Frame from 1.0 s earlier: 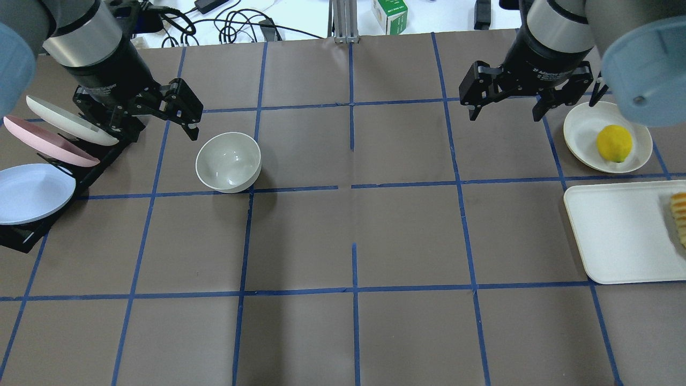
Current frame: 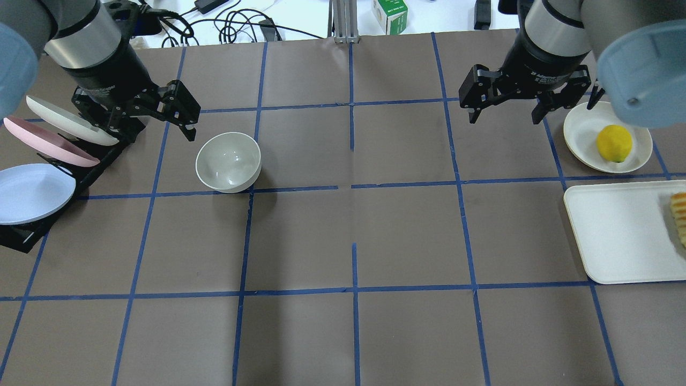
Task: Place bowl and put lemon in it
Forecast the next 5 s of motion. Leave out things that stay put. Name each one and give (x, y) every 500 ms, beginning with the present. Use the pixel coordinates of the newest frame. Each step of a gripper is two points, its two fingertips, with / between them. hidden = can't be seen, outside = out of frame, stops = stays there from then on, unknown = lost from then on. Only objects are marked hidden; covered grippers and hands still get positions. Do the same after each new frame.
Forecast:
white bowl: (228, 162) (228, 162) (228, 162) (229, 160) (233, 154) (236, 148) (264, 129) (330, 148) (347, 166) (347, 175) (347, 175)
yellow lemon: (614, 143) (614, 143) (614, 143) (614, 143) (614, 143) (614, 143) (632, 133) (662, 125) (614, 126) (520, 124) (484, 129)
robot's left gripper: (131, 137)/(185, 134) (120, 124)/(170, 118) (152, 129)/(193, 124) (177, 152)/(213, 148) (200, 159)/(212, 157) (211, 148)/(211, 148) (250, 138)/(250, 138) (303, 159)/(303, 159) (317, 175)/(317, 175) (311, 177)/(324, 173) (243, 135)/(285, 127)
robot's right gripper: (484, 118)/(540, 119) (592, 112)/(646, 111) (649, 119)/outside (620, 130)/(660, 126) (596, 145)/(631, 143) (596, 149)/(619, 148) (620, 134)/(645, 133) (649, 127)/(682, 127) (586, 127)/(618, 129) (492, 127)/(526, 127) (464, 132)/(497, 131)

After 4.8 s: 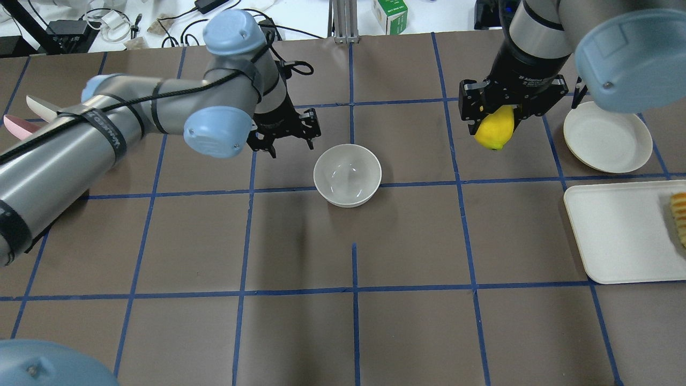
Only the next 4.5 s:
yellow lemon: (495, 128) (470, 131) (428, 145) (384, 161) (348, 175) stops
robot's left gripper: (279, 156)/(310, 148) (208, 117)/(254, 112) (159, 113)/(212, 109) (153, 130)/(206, 124) (155, 135)/(208, 130) stops
robot's right gripper: (472, 130)/(505, 129) (429, 135)/(460, 134) (356, 156)/(382, 154) (335, 171)/(358, 169) (335, 180)/(358, 177) (324, 171)/(363, 165) (338, 147)/(385, 142) (385, 145)/(442, 142) (447, 115)/(505, 115) (483, 105)/(543, 108)

